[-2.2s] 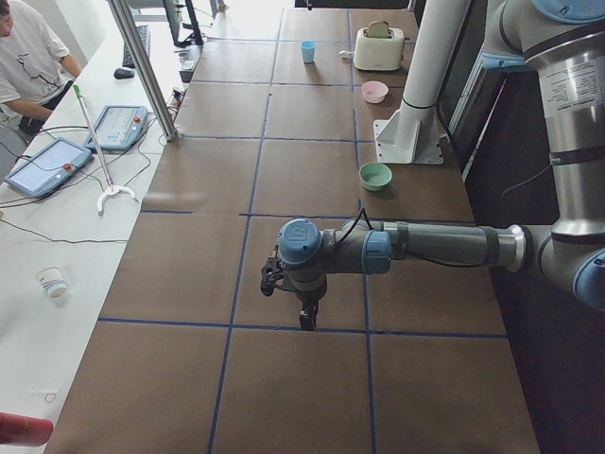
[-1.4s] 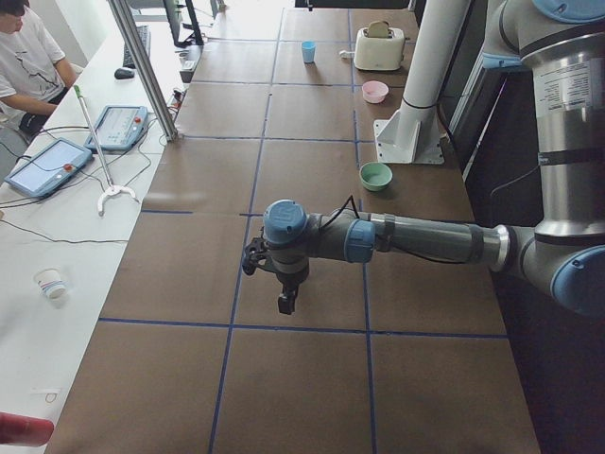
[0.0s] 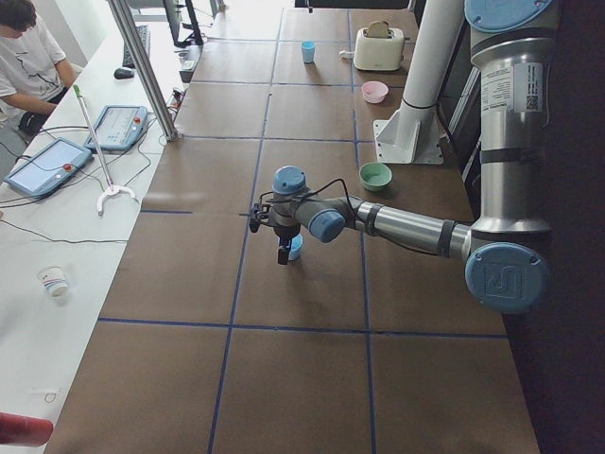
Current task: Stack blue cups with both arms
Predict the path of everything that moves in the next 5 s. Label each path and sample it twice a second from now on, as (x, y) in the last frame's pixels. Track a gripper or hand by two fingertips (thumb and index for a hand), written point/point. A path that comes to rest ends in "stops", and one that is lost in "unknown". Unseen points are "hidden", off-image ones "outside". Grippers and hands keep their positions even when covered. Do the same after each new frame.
light blue cup: (291, 245) (291, 245) (293, 231) (292, 194) (289, 140) (291, 131) (295, 130) stops
hand on the left: outside outside outside outside outside outside outside (47, 57)/(54, 61) (47, 57)/(53, 62) (46, 58)/(52, 63) (46, 65)/(51, 75)
robot's left gripper: (285, 263)/(289, 240) (293, 270)/(296, 248) (295, 251)/(295, 248) (284, 198)/(284, 197) (287, 145)/(287, 145) (298, 132)/(298, 131) (300, 137)/(299, 130) (289, 142)/(289, 125) (258, 189)/(268, 170) (249, 282)/(263, 254) (271, 324)/(282, 290)
robot's right gripper: (308, 12)/(305, 5) (308, 12)/(305, 5) (308, 12)/(306, 5) (308, 12)/(306, 5) (308, 12)/(306, 5) (308, 12)/(306, 5) (308, 12)/(306, 5) (307, 12)/(304, 5) (306, 11)/(303, 4) (300, 11)/(298, 4) (297, 24)/(297, 17)

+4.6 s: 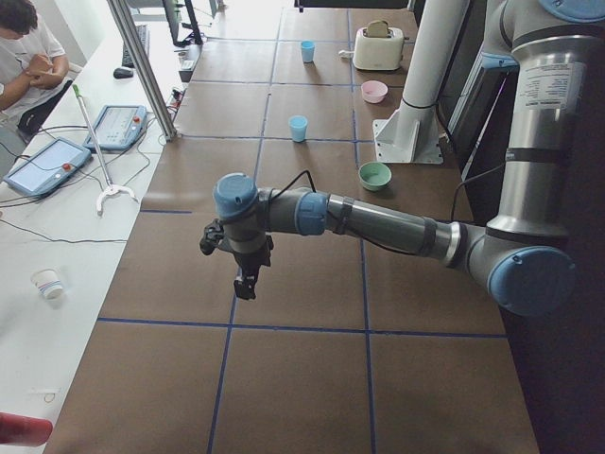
light blue cup: (308, 52) (308, 52) (307, 52) (305, 52) (303, 52) (296, 57) (286, 70) (292, 94) (295, 104) (298, 114) (299, 119)
hand on the left: (45, 58)/(52, 63) (46, 66)/(51, 77) (50, 67)/(55, 78) (55, 63)/(63, 72) (60, 59)/(71, 66) (60, 62)/(72, 67) (58, 69)/(69, 73) (58, 70)/(68, 75) (52, 78)/(59, 85) (45, 86)/(50, 95) (44, 90)/(47, 100)
hand on the right: (36, 72)/(27, 75) (37, 68)/(29, 78) (40, 65)/(33, 78) (44, 63)/(36, 76) (49, 61)/(40, 74) (47, 64)/(36, 77) (40, 69)/(28, 84) (38, 72)/(26, 86) (36, 78)/(28, 91) (35, 84)/(30, 96) (35, 87)/(32, 99)
robot's left gripper: (254, 296)/(268, 267) (271, 324)/(283, 290) stops
robot's right gripper: (299, 12)/(298, 5) (297, 27)/(298, 19) (303, 39)/(302, 31) (307, 46)/(306, 38) (304, 47)/(304, 45) (293, 52)/(293, 51) (286, 65)/(287, 65) (295, 91)/(295, 91) (300, 100)/(300, 100) (300, 102)/(300, 101) (296, 104)/(300, 98)

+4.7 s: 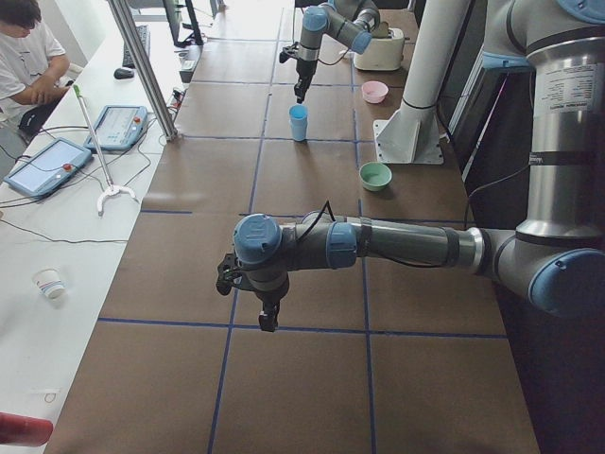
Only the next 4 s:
robot's left gripper: (275, 323)/(282, 289) (275, 324)/(282, 289) (274, 325)/(281, 290) (272, 325)/(280, 291) (276, 335)/(284, 300) stops
robot's right gripper: (298, 103)/(299, 101) (293, 102)/(300, 92) (274, 68)/(278, 58) (281, 25)/(279, 16) (314, 8)/(310, 0) (321, 7)/outside stops

